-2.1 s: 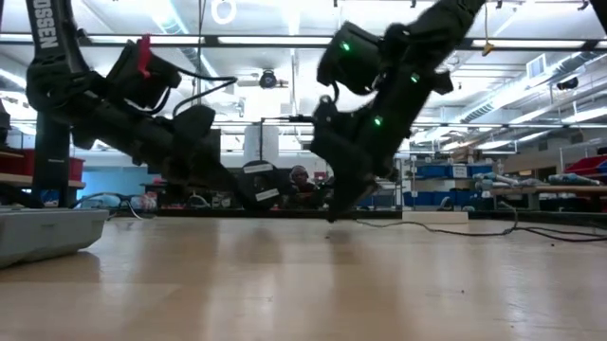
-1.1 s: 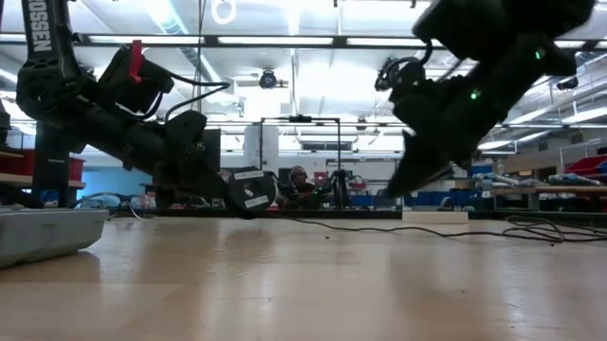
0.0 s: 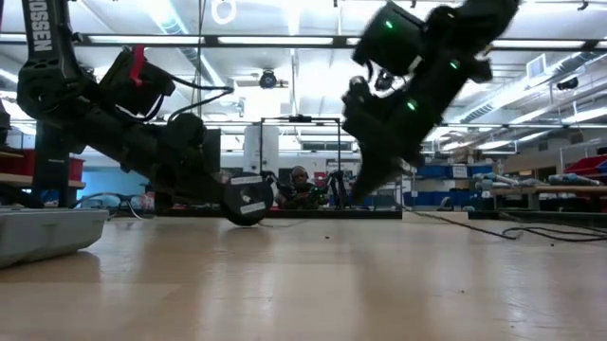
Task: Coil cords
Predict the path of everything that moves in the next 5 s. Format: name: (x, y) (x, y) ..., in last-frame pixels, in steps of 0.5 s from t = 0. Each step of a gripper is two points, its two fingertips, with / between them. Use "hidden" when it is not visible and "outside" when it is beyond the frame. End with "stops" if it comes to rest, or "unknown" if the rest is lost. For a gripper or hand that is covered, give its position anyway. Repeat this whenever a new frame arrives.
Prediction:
black spool with white labels: (248, 200) (264, 187) (271, 182) (253, 195) (248, 198) (250, 195) (252, 192) (254, 187) (254, 198) stops
thin black cord: (469, 227) (456, 223) (451, 227) (459, 234) (459, 234) (459, 234) (459, 233) (457, 231) (457, 230) stops
robot's left gripper: (230, 200)/(230, 200) (246, 192)/(246, 192) (253, 184)/(253, 184) (233, 200)/(233, 200) (230, 201)/(230, 201) (234, 196)/(234, 196) (233, 197)/(233, 197) (236, 195)/(236, 195) (236, 205)/(236, 205) stops
robot's right gripper: (351, 198)/(351, 198) (270, 138)/(270, 138) (281, 210)/(281, 210) (312, 237)/(314, 237) (322, 185)/(323, 185) (316, 215)/(319, 216) (334, 239)/(335, 238) (354, 182)/(354, 182) (352, 186)/(353, 187) (395, 221)/(397, 220) (380, 203)/(380, 203)

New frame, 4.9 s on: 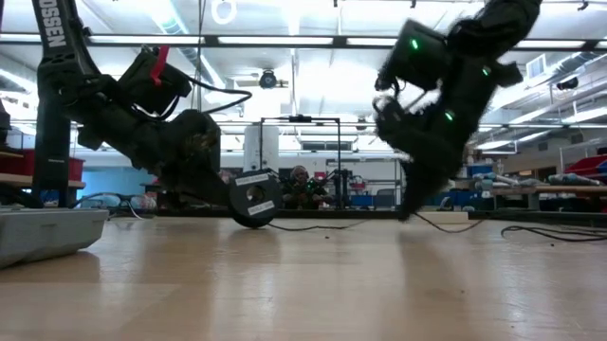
black spool with white labels: (254, 198) (259, 189) (266, 182) (273, 175) (270, 174) (263, 176) (262, 176) (254, 191) (253, 192) (252, 196) (251, 199)
thin black cord: (457, 230) (436, 221) (432, 213) (428, 205) (429, 199) (432, 193) (434, 189) (434, 189) (434, 197) (432, 207) (432, 206)
robot's left gripper: (236, 204)/(236, 204) (241, 197)/(241, 197) (241, 204)/(241, 204) (260, 177)/(260, 177) (244, 189)/(244, 189) (245, 183)/(245, 183) (242, 185)/(242, 185) (235, 200)/(235, 200) (236, 199)/(236, 199) (232, 207)/(232, 207) (230, 211)/(230, 211)
robot's right gripper: (397, 218)/(397, 218) (316, 154)/(316, 154) (250, 156)/(250, 156) (260, 202)/(260, 202) (316, 229)/(316, 229) (316, 198)/(316, 199) (332, 222)/(335, 225) (341, 230)/(343, 233) (353, 238)/(354, 238) (311, 185)/(311, 185) (343, 200)/(344, 200)

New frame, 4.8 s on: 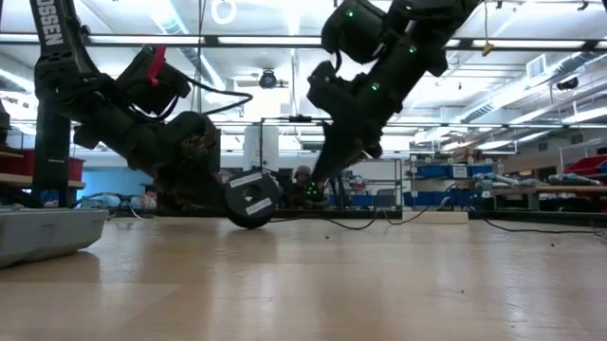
black spool with white labels: (251, 199) (249, 199) (249, 199) (249, 199) (253, 189) (265, 161) (270, 153) (279, 127) (279, 117) (273, 148) (274, 155)
thin black cord: (432, 206) (432, 206) (432, 206) (429, 198) (427, 196) (431, 208) (424, 202) (414, 192) (403, 193) (416, 199) (419, 201)
robot's left gripper: (231, 210)/(231, 210) (230, 211)/(230, 211) (230, 211)/(230, 211) (231, 210)/(231, 210) (232, 207)/(232, 207) (246, 179)/(246, 179) (254, 172)/(254, 172) (264, 147)/(264, 147) (267, 129)/(267, 129) (265, 148)/(265, 148) (258, 168)/(258, 168)
robot's right gripper: (313, 181)/(313, 181) (363, 208)/(363, 209) (379, 219)/(373, 215) (382, 228)/(382, 228) (313, 187)/(313, 187) (364, 216)/(364, 216) (309, 182)/(309, 182) (311, 220)/(311, 220) (279, 192)/(279, 192) (343, 221)/(343, 221) (340, 205)/(340, 205)

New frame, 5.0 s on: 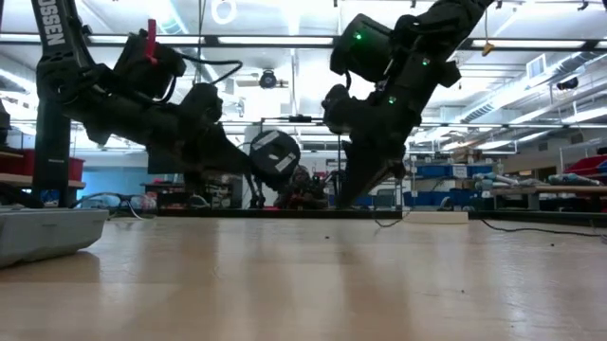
black spool with white labels: (274, 155) (279, 134) (280, 132) (273, 158) (270, 166) (273, 154) (271, 162) (266, 175) (260, 190) stops
thin black cord: (419, 201) (419, 196) (410, 194) (406, 180) (419, 190) (436, 224) (436, 197) (433, 171) (416, 168) (399, 179) (395, 186)
robot's left gripper: (258, 168)/(258, 168) (267, 140)/(267, 140) (265, 144)/(265, 144) (255, 173)/(255, 173) (249, 183)/(249, 183) (257, 168)/(257, 168) (255, 173)/(255, 173) (249, 185)/(249, 185) (240, 201)/(240, 201) stops
robot's right gripper: (340, 205)/(340, 205) (361, 231)/(361, 231) (320, 207)/(320, 207) (289, 165)/(289, 165) (343, 185)/(343, 185) (395, 214)/(395, 214) (439, 202)/(439, 202) (405, 154)/(405, 154) (377, 132)/(377, 132) (348, 89)/(348, 89) (274, 83)/(274, 83)

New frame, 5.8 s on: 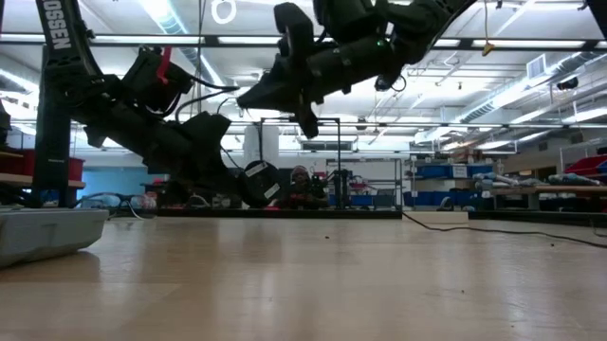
black spool with white labels: (260, 184) (266, 169) (269, 168) (262, 185) (256, 197) (279, 186) (307, 153) (322, 128) (303, 142) (282, 154) (272, 161)
thin black cord: (389, 197) (395, 202) (410, 208) (418, 210) (404, 203) (397, 201) (396, 202) (396, 203) (398, 205) (403, 214) (407, 220)
robot's left gripper: (244, 192)/(244, 192) (253, 177)/(253, 177) (259, 167)/(259, 167) (245, 191)/(245, 191) (234, 208)/(234, 208) (257, 196)/(257, 196) (292, 158)/(292, 158) (305, 134)/(305, 134) (288, 153)/(288, 153) (264, 164)/(264, 164) (256, 172)/(256, 172)
robot's right gripper: (241, 101)/(241, 101) (284, 167)/(284, 167) (334, 216)/(334, 216) (374, 196)/(374, 196) (323, 167)/(323, 167) (292, 128)/(292, 128) (296, 136)/(296, 136) (311, 157)/(311, 157) (319, 167)/(324, 170) (341, 191)/(347, 197) (312, 193)/(317, 194)

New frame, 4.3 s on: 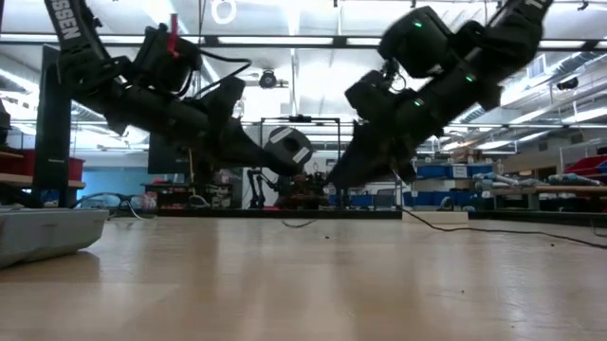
black spool with white labels: (288, 150) (272, 161) (272, 161) (272, 161) (274, 163) (276, 183) (276, 190) (275, 188) (273, 186) (272, 187) (269, 191)
thin black cord: (401, 209) (405, 220) (410, 220) (423, 207) (438, 196) (411, 205) (405, 213) (413, 221) (420, 229) (429, 231) (440, 233)
robot's left gripper: (272, 162)/(272, 162) (256, 172)/(256, 172) (256, 173)/(256, 173) (255, 175)/(255, 175) (253, 177)/(253, 177) (244, 210)/(244, 210) (268, 188)/(268, 188) (280, 171)/(281, 171) (258, 194)/(258, 194) (249, 203)/(249, 203) (247, 205)/(247, 205)
robot's right gripper: (329, 179)/(336, 186) (322, 169)/(327, 173) (327, 227)/(331, 226) (355, 222)/(355, 222) (395, 195)/(395, 195) (347, 151)/(347, 151) (277, 132)/(277, 132) (295, 189)/(295, 189) (311, 210)/(312, 211) (353, 240)/(355, 241) (389, 199)/(390, 199)

